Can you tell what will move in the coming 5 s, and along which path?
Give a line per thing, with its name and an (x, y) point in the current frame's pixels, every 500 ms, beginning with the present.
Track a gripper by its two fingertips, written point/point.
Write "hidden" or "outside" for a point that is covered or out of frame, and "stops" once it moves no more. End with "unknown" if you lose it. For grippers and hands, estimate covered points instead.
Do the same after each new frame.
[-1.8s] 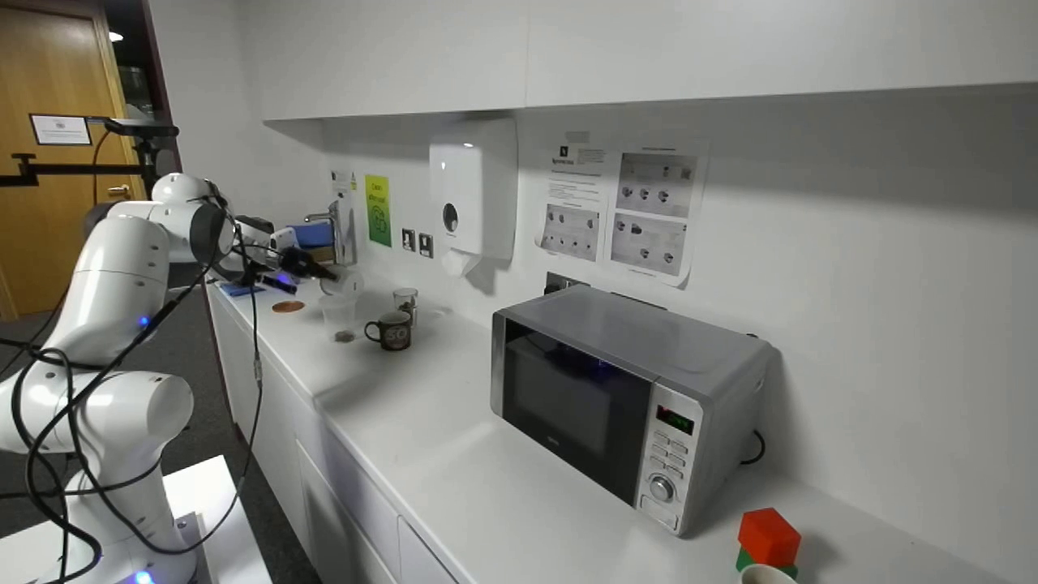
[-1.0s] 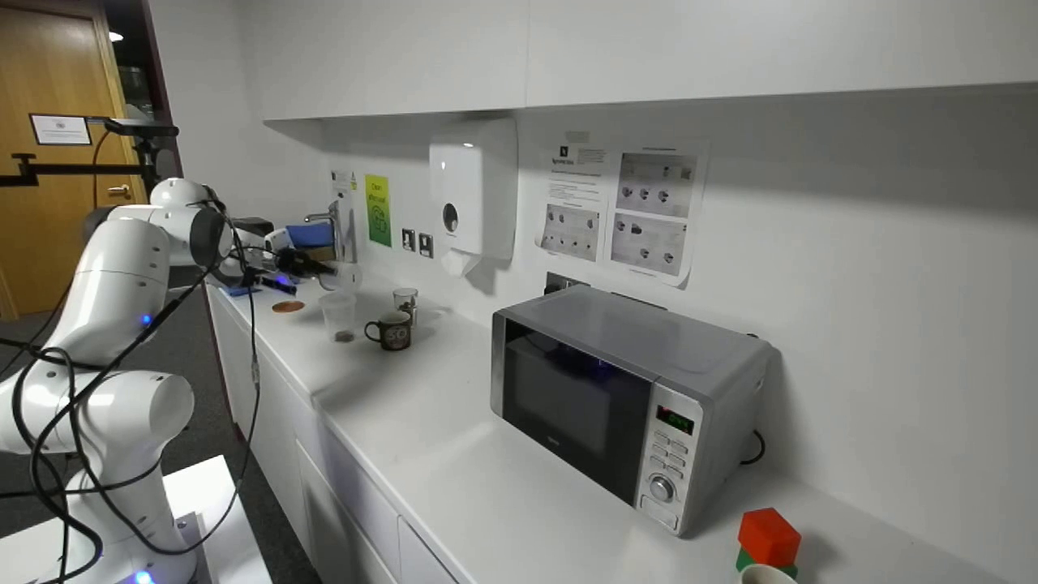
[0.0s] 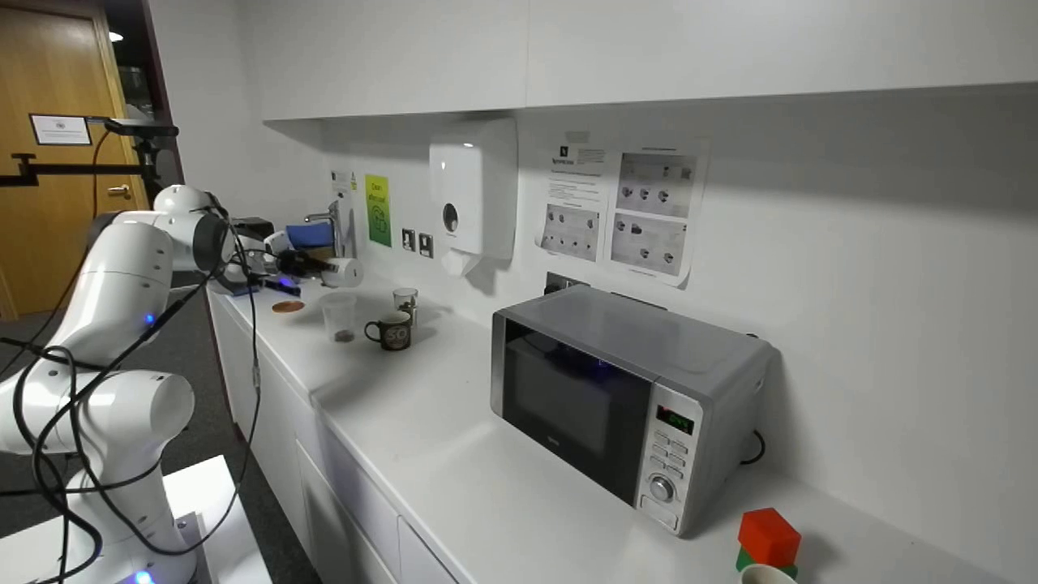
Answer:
white mug: (342, 273) (342, 271) (342, 269) (342, 267) (342, 265) (342, 262) (343, 260) (344, 259) (343, 256) stops
gripper: (338, 268)/(339, 268) (339, 267)/(341, 268) (339, 264)/(340, 265) (339, 263)/(341, 264) (339, 260)/(341, 261) (339, 258)/(341, 259) (339, 256)/(341, 256) (340, 253)/(341, 254) (339, 250)/(341, 250) stops

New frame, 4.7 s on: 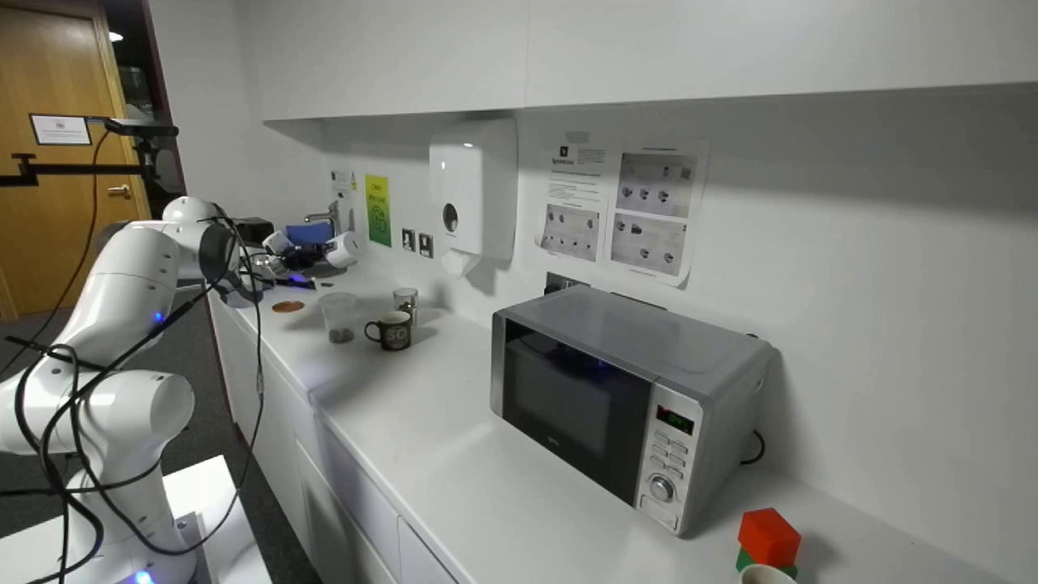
white mug: (342, 250) (342, 247) (342, 247) (342, 247) (342, 248) (343, 247) (347, 247) (352, 249) (357, 259) (360, 265) (364, 267)
gripper: (337, 244)/(338, 244) (337, 242)/(338, 242) (337, 241)/(339, 241) (339, 241)/(340, 241) (336, 244)/(337, 244) (339, 241)/(341, 241) (339, 243)/(340, 243) (346, 247)/(348, 247) (351, 259)/(352, 259) (355, 268)/(356, 268) (359, 271)/(360, 271)

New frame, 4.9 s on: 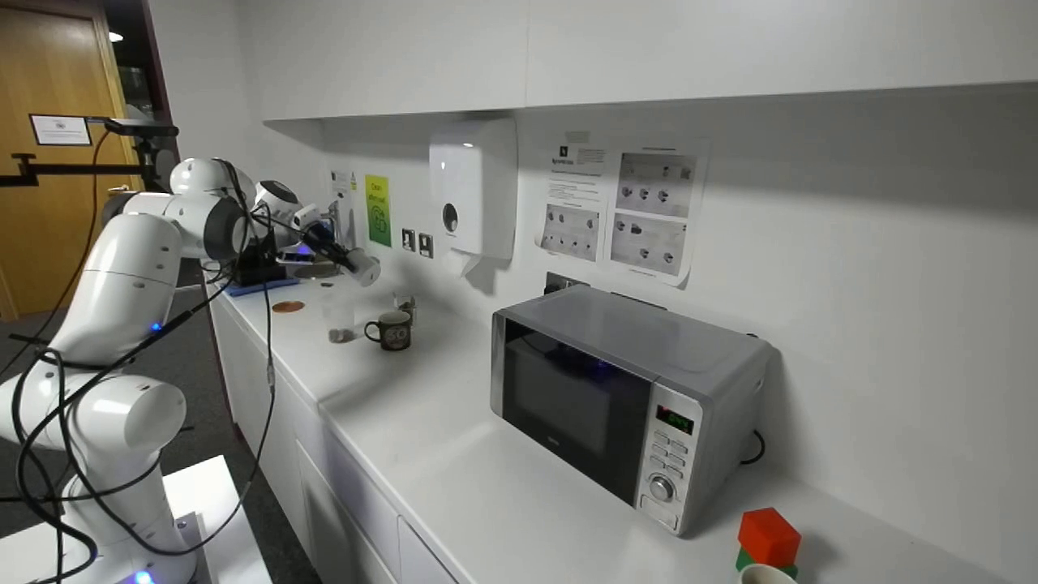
white mug: (363, 268) (365, 265) (361, 270) (357, 280) (357, 291) (360, 301) (363, 307) (364, 310) (364, 311) (366, 313) (376, 317)
gripper: (358, 271)/(359, 271) (361, 270)/(362, 270) (357, 276)/(358, 276) (352, 288)/(353, 288) (352, 299)/(353, 299) (352, 311)/(353, 310) (353, 319)/(354, 318) (353, 319)/(354, 318) (353, 321)/(354, 321) (356, 323)/(357, 322) (366, 325)/(367, 324)

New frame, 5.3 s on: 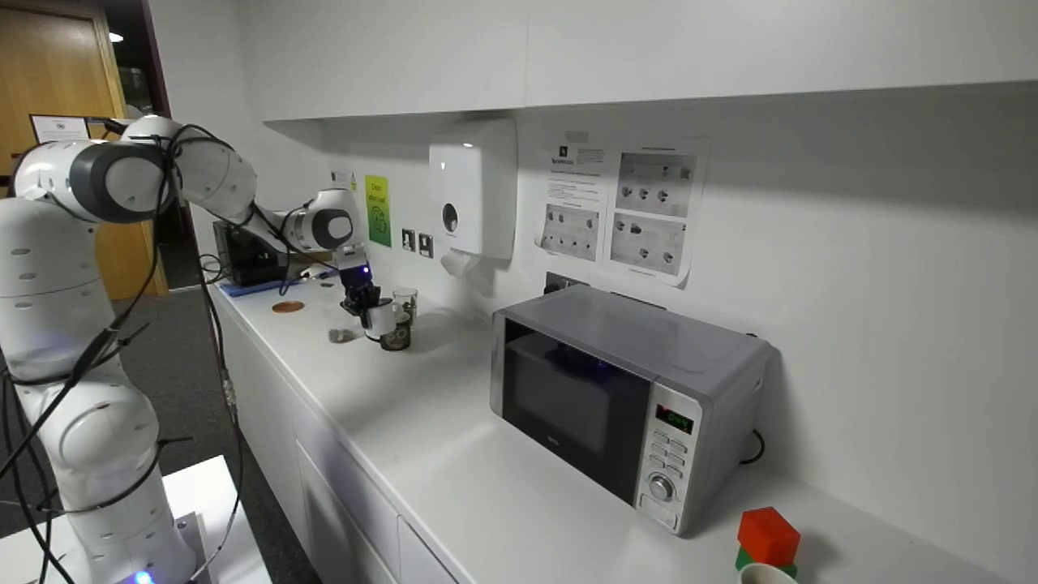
white mug: (381, 320) (390, 326) (397, 331) (401, 337) (404, 342) (403, 348) stops
gripper: (370, 328)/(371, 327) (377, 335)/(379, 334) (385, 339)/(386, 338) (389, 343)/(390, 342) (389, 352)/(391, 351) (389, 360)/(390, 359) (389, 364)/(390, 363) (381, 364)/(394, 355) (367, 332)/(384, 314) (360, 317)/(374, 298) (362, 312)/(377, 294)

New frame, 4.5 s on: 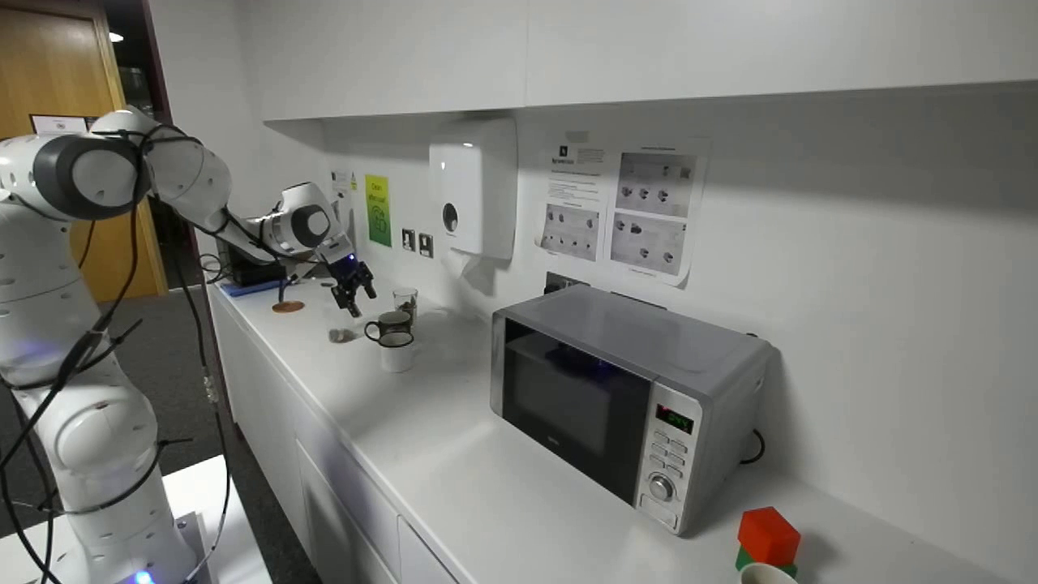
black patterned mug: (391, 331) (391, 331) (391, 331) (391, 331) (392, 331) (392, 331) (392, 331) (389, 331) (389, 331) (384, 322) (378, 312)
gripper: (360, 316)/(374, 298) (362, 312)/(377, 294) (367, 321)/(380, 304) (376, 328)/(390, 311) (387, 333)/(401, 317) (385, 338)/(399, 322) (385, 342)/(395, 330) (388, 342)/(390, 340) (387, 342)/(389, 340) (383, 337)/(385, 336) (378, 323)/(379, 321)

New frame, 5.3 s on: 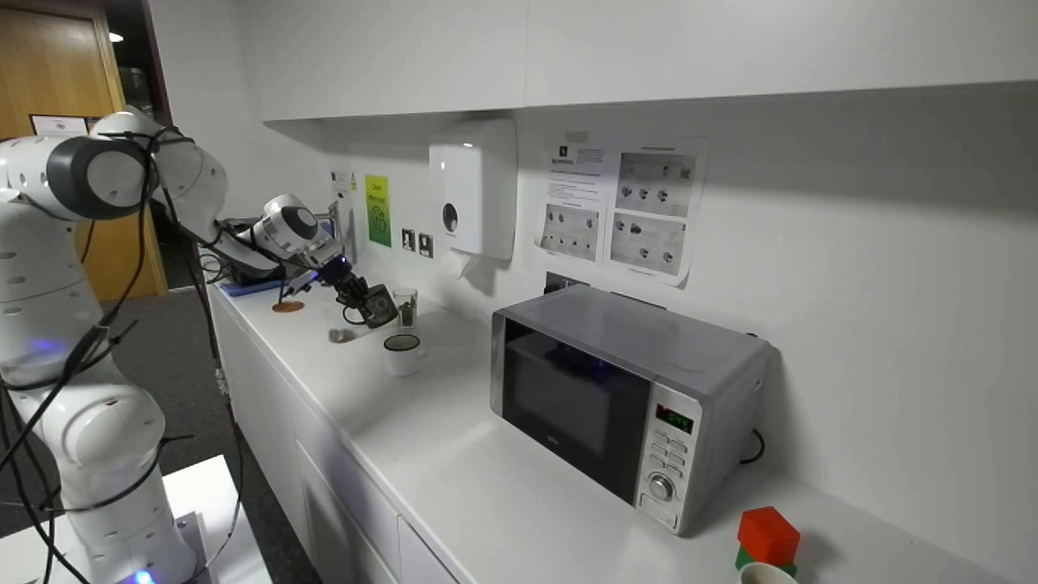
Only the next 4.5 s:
black patterned mug: (375, 307) (361, 307) (357, 308) (357, 312) (357, 316) (357, 312) (359, 294) (359, 282) stops
gripper: (374, 315)/(375, 314) (362, 314)/(363, 313) (358, 314)/(359, 312) (358, 314)/(359, 312) (358, 322)/(358, 321) (359, 321)/(359, 320) (363, 296)/(364, 295) (363, 285)/(363, 284) (360, 284)/(361, 283) (353, 283)/(354, 283)

